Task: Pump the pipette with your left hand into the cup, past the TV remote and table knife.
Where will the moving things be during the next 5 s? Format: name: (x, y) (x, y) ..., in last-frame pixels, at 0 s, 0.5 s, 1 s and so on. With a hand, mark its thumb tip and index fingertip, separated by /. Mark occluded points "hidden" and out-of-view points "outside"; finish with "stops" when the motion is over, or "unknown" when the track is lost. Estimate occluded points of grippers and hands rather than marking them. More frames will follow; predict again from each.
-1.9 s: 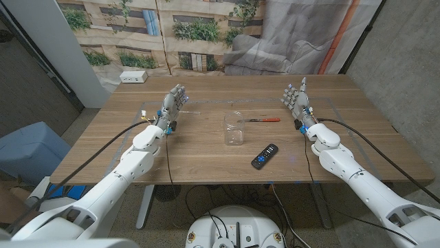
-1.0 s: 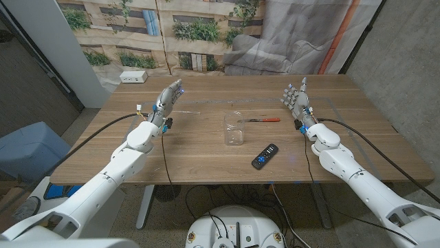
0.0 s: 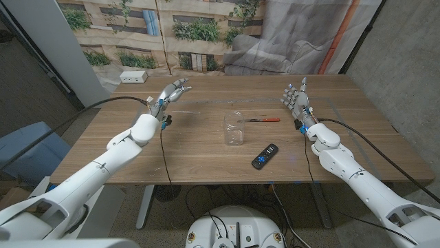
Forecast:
left robot hand: (191, 87)/(188, 79) (194, 90)/(192, 79) (195, 94)/(195, 81) (194, 99)/(199, 83) (192, 103)/(202, 88) (190, 104)/(199, 92) (189, 105)/(199, 94) (188, 107)/(197, 97) (190, 109)/(197, 101) (191, 111)/(197, 104) (193, 113)/(198, 107)

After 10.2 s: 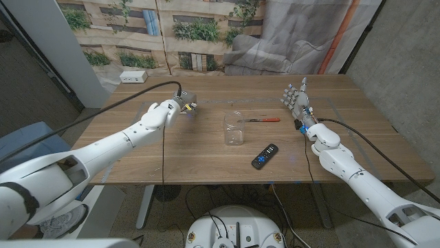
clear plastic pipette: (184, 113) (183, 110) (182, 107) (183, 105) (185, 103) (189, 102) (196, 101) (203, 100) (208, 100) (212, 99) (216, 98)
left robot hand: (193, 114)/(195, 112) (192, 111)/(194, 109) (192, 107)/(194, 105) (192, 103)/(195, 101) (194, 100)/(197, 98) (197, 98)/(200, 95) (203, 96)/(206, 93) (209, 94)/(211, 92) (212, 92)/(215, 90) (215, 91)/(218, 88) (219, 89)/(222, 87)

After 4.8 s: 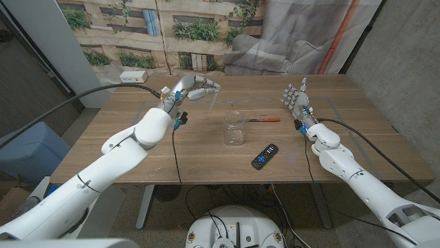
clear plastic pipette: (214, 99) (219, 98) (224, 97) (229, 96) (232, 99) (235, 102) (238, 106) (240, 110) (241, 113) (240, 114) (239, 116)
left robot hand: (217, 90)/(220, 87) (221, 88)/(224, 85) (226, 86)/(228, 83) (230, 83)/(232, 81) (233, 88)/(236, 85) (237, 92)/(240, 89) (241, 96)/(244, 93) (243, 100)/(246, 97) (244, 104)/(247, 100) (244, 105)/(246, 102) (242, 107)/(244, 103)

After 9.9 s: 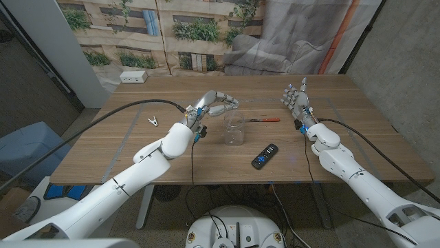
clear plastic pipette: (234, 116) (234, 114) (233, 110) (232, 102) (230, 96) (225, 92) (219, 90) (214, 90) (213, 95) (212, 99) (209, 103)
left robot hand: (236, 106)/(239, 103) (236, 103)/(239, 100) (236, 99)/(239, 96) (235, 91)/(238, 88) (234, 85)/(236, 81) (230, 81)/(232, 77) (223, 79)/(226, 76) (217, 79)/(219, 75) (215, 84)/(217, 80) (213, 88)/(215, 85) (211, 92)/(213, 89)

